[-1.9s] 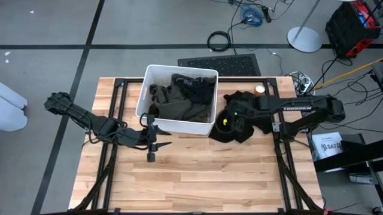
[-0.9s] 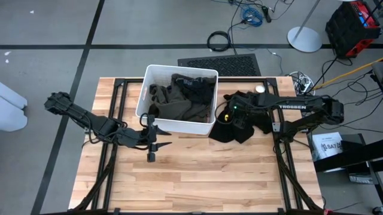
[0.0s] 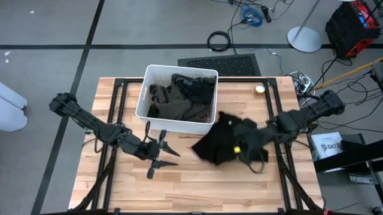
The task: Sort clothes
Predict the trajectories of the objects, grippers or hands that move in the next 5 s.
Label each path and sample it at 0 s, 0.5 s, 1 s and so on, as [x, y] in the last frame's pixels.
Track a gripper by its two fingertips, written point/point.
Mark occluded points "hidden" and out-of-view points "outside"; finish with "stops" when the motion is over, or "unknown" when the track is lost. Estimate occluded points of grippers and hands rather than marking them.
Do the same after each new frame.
black garment: [227, 141] [215, 182] [217, 182] [220, 181] [220, 181] [220, 181] [218, 182] [216, 184] [211, 193] [213, 189] [213, 188]
robot's left gripper: [180, 155]/[178, 163] [192, 175]/[189, 183] [193, 177]/[191, 184] [192, 178]/[190, 186] [192, 178]/[190, 185] [189, 169]/[187, 176] [187, 165]/[185, 173] [186, 167]/[184, 174] [171, 186]/[165, 194] [183, 178]/[180, 187] [185, 167]/[184, 176]
robot's right gripper: [231, 144]/[231, 144] [225, 168]/[225, 168] [242, 167]/[242, 167] [248, 166]/[249, 165] [238, 174]/[240, 167] [203, 179]/[203, 172] [205, 177]/[205, 171] [198, 183]/[198, 182] [216, 186]/[216, 186] [214, 179]/[214, 179] [213, 178]/[213, 178]

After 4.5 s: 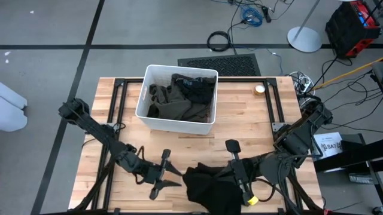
black garment: [213, 189] [213, 188] [213, 188] [212, 186] [209, 179] [207, 176] stops
robot's left gripper: [183, 178]/[180, 187] [185, 167]/[184, 176] [191, 162]/[190, 171] [191, 167]/[190, 168] [193, 152]/[193, 152] [197, 151]/[197, 152] [195, 149]/[195, 149] [195, 149]/[195, 149] [184, 147]/[184, 153] [172, 159]/[172, 166] [168, 162]/[168, 168]
robot's right gripper: [214, 179]/[214, 179] [213, 178]/[213, 178] [212, 178]/[212, 178] [214, 171]/[214, 171] [231, 145]/[234, 138] [207, 158]/[212, 147] [196, 157]/[200, 148] [195, 154]/[199, 147] [204, 152]/[204, 152] [217, 151]/[217, 151] [218, 151]/[218, 151]

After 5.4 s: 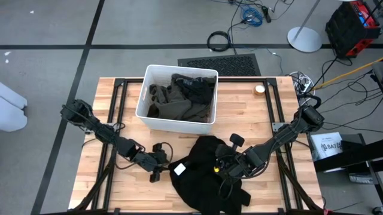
black garment: [207, 176] [207, 176] [208, 175] [204, 166] [188, 141] [168, 110] [181, 144] [187, 171] [187, 176] stops
robot's left gripper: [170, 163]/[169, 169] [173, 164]/[173, 170] [177, 167]/[177, 168] [165, 157]/[165, 158] [130, 115]/[130, 116] [84, 66]/[84, 67] [120, 142]/[120, 143] [135, 214]/[135, 214] [153, 167]/[153, 167] [151, 156]/[151, 156] [156, 156]/[157, 157]
robot's right gripper: [218, 151]/[218, 151] [217, 151]/[217, 151] [217, 151]/[217, 151] [217, 146]/[217, 146] [234, 113]/[234, 113] [246, 77]/[246, 77] [238, 128]/[238, 128] [238, 202]/[238, 202] [222, 165]/[222, 165] [219, 155]/[219, 155] [216, 150]/[216, 150]

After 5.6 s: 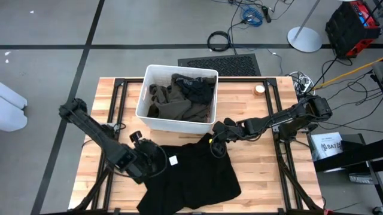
black garment: [187, 176] [187, 176] [187, 176] [206, 169] [211, 167] [202, 168] [192, 168] [188, 170] [185, 172] stops
robot's left gripper: [154, 144]/[157, 151] [168, 162]/[170, 172] [174, 162]/[176, 171] [174, 162]/[176, 171] [174, 162]/[176, 171] [174, 162]/[176, 171] [174, 163]/[175, 172] [174, 164]/[175, 173] [169, 161]/[171, 171] [165, 157]/[168, 167] [157, 151]/[161, 157]
robot's right gripper: [211, 141]/[214, 135] [220, 154]/[224, 146] [215, 153]/[219, 144] [241, 149]/[241, 148] [239, 157]/[239, 157] [205, 153]/[205, 153] [184, 144]/[184, 144] [176, 159]/[178, 154] [174, 172]/[174, 160] [181, 171]/[179, 160] [204, 170]/[204, 158]

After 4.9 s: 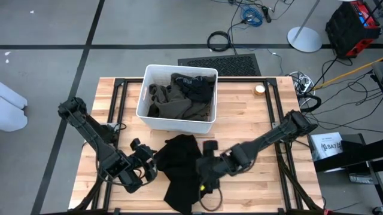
robot's left gripper: [157, 150]/[160, 157] [161, 145]/[164, 151] [159, 137]/[162, 141] [156, 139]/[158, 144] [157, 138]/[160, 145] [159, 138]/[164, 147] [164, 143]/[170, 153] [166, 145]/[171, 155] [167, 148]/[172, 158] [167, 152]/[171, 161] [170, 161]/[170, 162]
robot's right gripper: [198, 170]/[198, 159] [215, 161]/[217, 149] [225, 158]/[228, 147] [226, 162]/[230, 150] [228, 165]/[231, 153] [227, 165]/[231, 153] [222, 168]/[228, 159] [215, 169]/[221, 165] [205, 177]/[210, 174] [191, 182]/[194, 179] [191, 181]/[191, 180]

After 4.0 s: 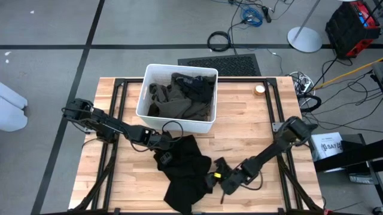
black garment: [185, 172] [186, 175] [186, 177] [187, 180] [188, 148] [182, 93] [182, 87] [182, 92] [182, 96] stops
robot's left gripper: [167, 148]/[172, 158] [167, 153]/[171, 162] [170, 162]/[170, 163] [180, 176]/[180, 176] [181, 151]/[181, 152] [171, 87]/[172, 88] [164, 81]/[165, 81] [161, 93]/[162, 94] [164, 96]/[165, 98] [163, 88]/[167, 93] [159, 81]/[164, 87]
robot's right gripper: [203, 177]/[209, 175] [191, 182]/[194, 179] [191, 181]/[191, 180] [189, 169]/[189, 168] [191, 142]/[191, 141] [188, 73]/[188, 72] [178, 76]/[178, 76] [180, 91]/[181, 90] [184, 95]/[184, 95] [182, 93]/[186, 88] [186, 89]/[190, 82]

